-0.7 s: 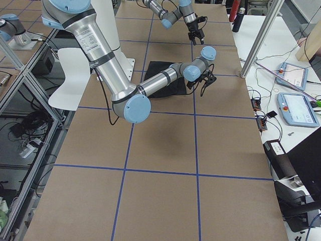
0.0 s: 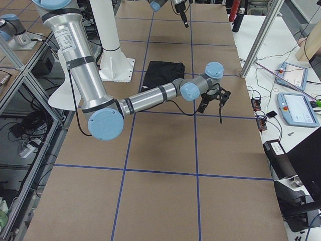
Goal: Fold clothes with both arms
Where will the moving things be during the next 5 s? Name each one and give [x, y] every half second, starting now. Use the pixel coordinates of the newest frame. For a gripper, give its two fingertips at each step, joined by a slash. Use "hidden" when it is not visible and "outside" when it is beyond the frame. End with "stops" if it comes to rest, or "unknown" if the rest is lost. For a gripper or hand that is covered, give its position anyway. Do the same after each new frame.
robot's left gripper: [186, 27]/[187, 28] [186, 10]/[183, 14] outside/[182, 3] outside outside outside outside outside/[185, 1] stops
robot's right gripper: [208, 101]/[202, 112] [202, 131]/[199, 146] [186, 158]/[187, 175] [181, 160]/[184, 179] [183, 156]/[185, 175] [182, 155]/[185, 174] [173, 158]/[175, 176] [172, 154]/[174, 172] [177, 148]/[180, 166] [179, 145]/[182, 163] [180, 143]/[184, 161]

